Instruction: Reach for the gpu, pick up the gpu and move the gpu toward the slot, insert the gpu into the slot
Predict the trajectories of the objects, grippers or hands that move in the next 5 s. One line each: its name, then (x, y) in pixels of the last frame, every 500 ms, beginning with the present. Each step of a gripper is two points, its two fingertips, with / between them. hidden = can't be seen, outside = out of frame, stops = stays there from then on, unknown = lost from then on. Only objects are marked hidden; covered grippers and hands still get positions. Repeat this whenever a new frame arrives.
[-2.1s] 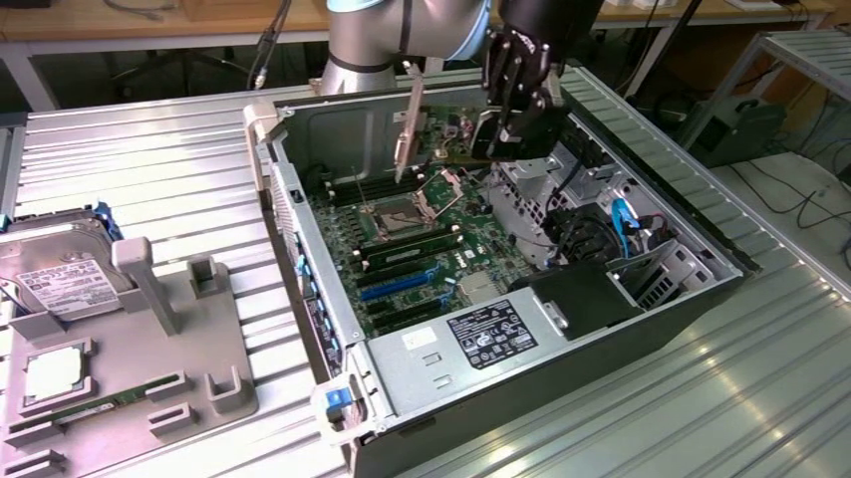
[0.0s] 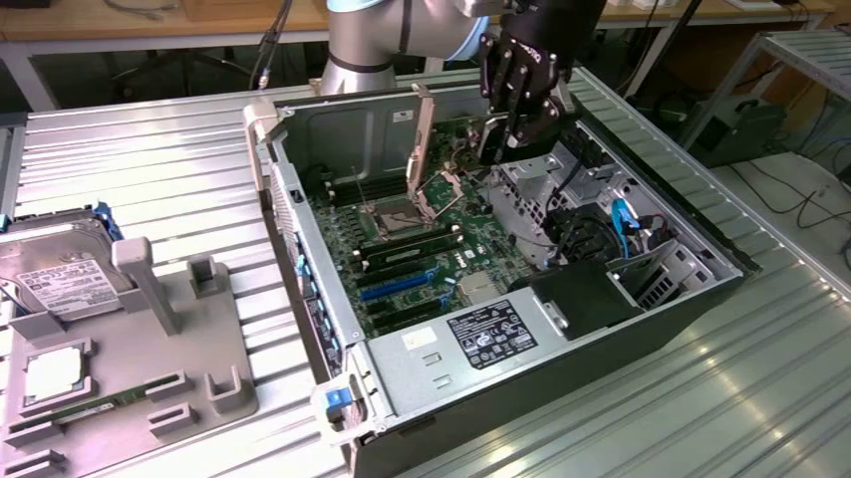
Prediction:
graphics card: (489, 143) (489, 143) (485, 145) (479, 148) (470, 153) (460, 159) (450, 164) (441, 171) (434, 179) (428, 185) (420, 191)
gripper: (494, 147)/(503, 159) (494, 148)/(503, 160) (491, 149)/(500, 161) (485, 152)/(494, 164) (476, 157)/(484, 169) (462, 163)/(470, 176) (454, 169)/(462, 182) (450, 174)/(458, 187) (443, 178)/(451, 190) (439, 182)/(447, 195) (434, 191)/(442, 204)

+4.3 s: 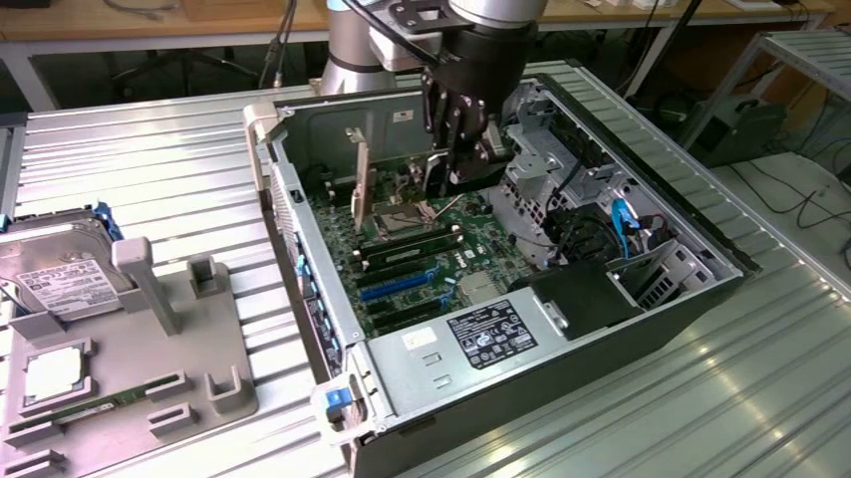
graphics card: (431, 182) (423, 189) (417, 196) (412, 203) (411, 208) (411, 212) (410, 218) (409, 224) (408, 230) (406, 237) (405, 245)
gripper: (441, 181)/(448, 193) (436, 188)/(444, 200) (428, 196)/(435, 208) (424, 204)/(430, 216) (423, 210)/(429, 222) (423, 213)/(430, 225) (421, 216)/(427, 229) (422, 220)/(428, 233) (423, 222)/(430, 234) (419, 236)/(425, 249) (417, 245)/(423, 258)

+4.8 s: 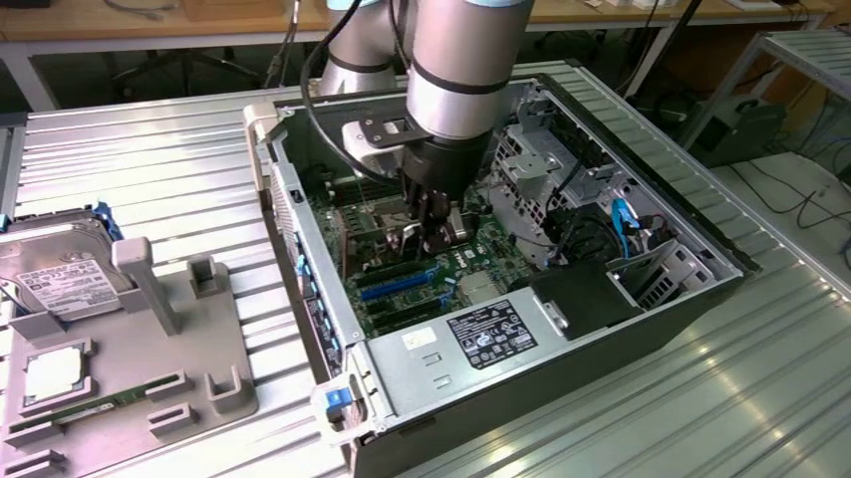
graphics card: (406, 240) (404, 251) (403, 255) (402, 257) (402, 259) stops
gripper: (418, 243)/(424, 255) (415, 252)/(421, 264) (413, 256)/(419, 269) (412, 257)/(418, 270) (411, 258)/(417, 271) (410, 260)/(416, 272) stops

